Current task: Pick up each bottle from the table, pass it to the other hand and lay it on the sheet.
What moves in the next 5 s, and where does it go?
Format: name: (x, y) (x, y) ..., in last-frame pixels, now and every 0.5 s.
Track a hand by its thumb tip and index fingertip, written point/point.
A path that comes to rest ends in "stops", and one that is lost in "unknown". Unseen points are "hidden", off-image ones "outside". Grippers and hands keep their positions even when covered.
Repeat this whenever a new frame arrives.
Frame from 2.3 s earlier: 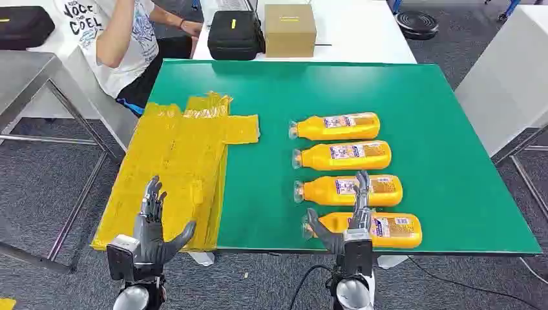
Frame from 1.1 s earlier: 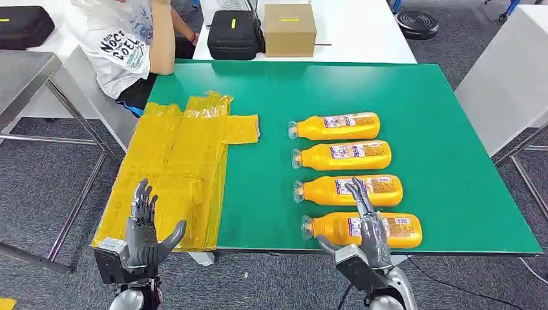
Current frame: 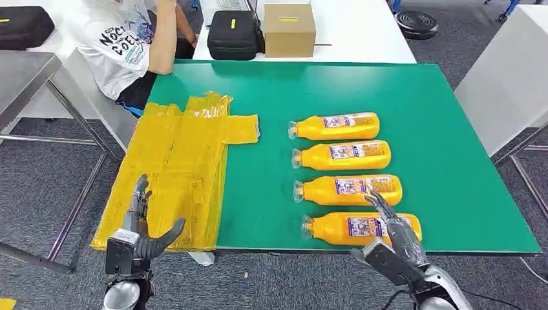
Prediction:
right robot hand: (353, 252)/(366, 196) (363, 253)/(374, 199) (372, 254)/(380, 202) (373, 253)/(380, 201) (376, 253)/(382, 202) (378, 252)/(384, 202) (378, 251)/(384, 201) (380, 244)/(377, 211) (381, 241)/(377, 210) (382, 240)/(380, 208) (383, 239)/(382, 207)

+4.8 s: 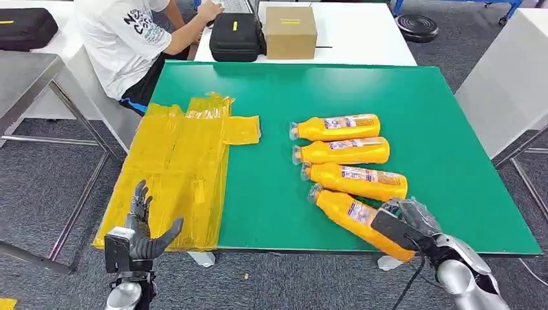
left robot hand: (181, 219)/(144, 181) (180, 220)/(143, 182) (179, 220)/(142, 182) (173, 217)/(134, 180) (169, 215)/(128, 178) (167, 212)/(123, 176) stops
right robot hand: (383, 239)/(382, 207) (383, 239)/(383, 206) (382, 237)/(378, 187) (385, 240)/(388, 187) (377, 241)/(383, 189) (366, 241)/(373, 191) (356, 242)/(364, 194) (350, 247)/(359, 201) (352, 247)/(364, 202) (361, 245)/(378, 197) (365, 246)/(383, 197)

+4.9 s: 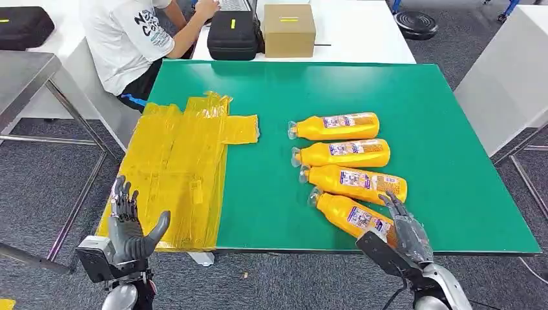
orange juice bottle: (367, 224) (367, 224) (367, 224) (367, 224) (367, 224) (367, 224) (367, 223) (368, 222) (368, 220) (358, 203) (336, 186)
right robot hand: (363, 245)/(380, 196) (375, 251)/(394, 201) (373, 249)/(396, 206) (374, 250)/(398, 208) (377, 253)/(401, 210) (381, 256)/(405, 215) (384, 258)/(407, 220) (385, 257)/(407, 222) (385, 257)/(407, 224) (380, 242)/(404, 209) (366, 229)/(380, 188)

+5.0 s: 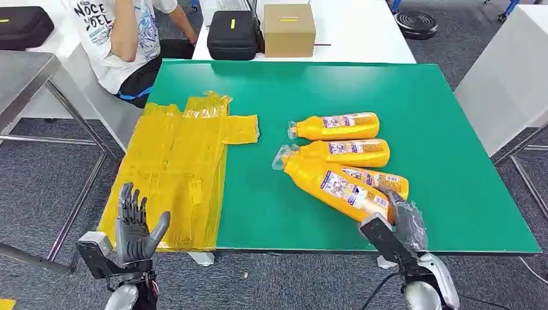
orange juice bottle: (336, 186) (294, 197) (256, 195) (245, 196) (241, 199) (239, 200) (232, 200) (220, 203) (216, 204) stops
left robot hand: (167, 212)/(129, 183) (198, 222)/(186, 176) (212, 214)/(204, 162) (211, 211)/(206, 159) (208, 211)/(206, 159) (209, 210)/(208, 160) (213, 209)/(210, 158) (214, 208)/(213, 158) (214, 208)/(217, 161) (213, 207)/(212, 174) (212, 206)/(211, 177)
right robot hand: (366, 229)/(380, 188) (324, 232)/(337, 190) (288, 227)/(295, 186) (278, 228)/(284, 187) (275, 231)/(281, 190) (272, 233)/(279, 192) (264, 234)/(272, 191) (253, 238)/(260, 196) (247, 239)/(256, 197) (242, 241)/(252, 200) (240, 243)/(249, 200)
human hand on the left: outside (210, 1)/(218, 1) (212, 2)/(219, 3) (209, 1)/(215, 4) (204, 1)/(210, 4) (180, 48)/(187, 55) (164, 69)/(168, 76) (163, 69)/(168, 76) (164, 68)/(168, 75) (166, 63)/(171, 70) (168, 59)/(173, 66)

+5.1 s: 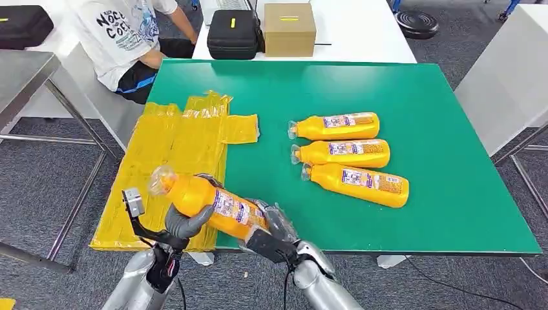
orange juice bottle: (213, 206) (210, 201) (198, 190) (176, 171) (159, 154) (172, 176) (153, 187) (157, 186) (161, 185) stops
left robot hand: (211, 206)/(211, 177) (210, 203)/(209, 173) (204, 191)/(198, 163) (190, 174)/(175, 147) (181, 160)/(158, 132) (182, 192)/(197, 162) (164, 204)/(183, 176) (167, 204)/(187, 175) (171, 204)/(193, 171) (173, 204)/(195, 170) (174, 204)/(197, 169)
right robot hand: (240, 243)/(248, 200) (235, 238)/(243, 184) (249, 221)/(247, 168) (278, 211)/(267, 160) (298, 210)/(289, 160) (308, 206)/(295, 153) (313, 215)/(303, 166) stops

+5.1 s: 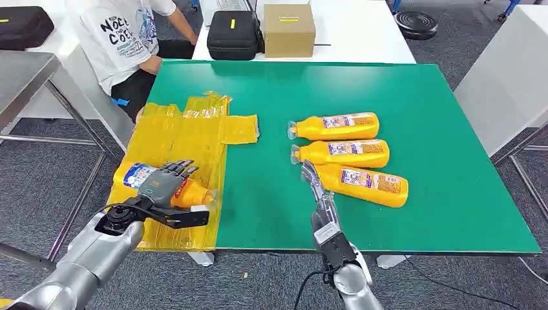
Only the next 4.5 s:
orange juice bottle: (162, 186) (158, 190) (156, 191) (156, 191) (158, 190) (157, 191) (159, 194) (169, 152) (180, 95) (181, 95)
left robot hand: (175, 204)/(198, 169) (170, 216)/(194, 179) (191, 210)/(213, 168) (201, 200)/(204, 154) (195, 194)/(170, 144) (201, 196)/(171, 147) (204, 193)/(174, 146) (207, 191)/(178, 144) (209, 192)/(181, 145) (211, 195)/(184, 147)
right robot hand: (313, 215)/(303, 165) (316, 216)/(304, 166) (316, 218)/(304, 167) (313, 217)/(312, 171) (311, 216)/(328, 176) (360, 188)/(383, 146) (370, 190)/(389, 147) (368, 197)/(383, 154) (370, 201)/(383, 158) (376, 210)/(386, 167)
human hand on the left: (166, 63)/(170, 69) (166, 63)/(170, 69) (167, 61)/(171, 68) (169, 56)/(174, 62) (172, 48)/(180, 52) (141, 105)/(134, 116) (141, 163)/(122, 178) (149, 135)/(137, 152) (152, 94)/(147, 113) (136, 114)/(129, 129)

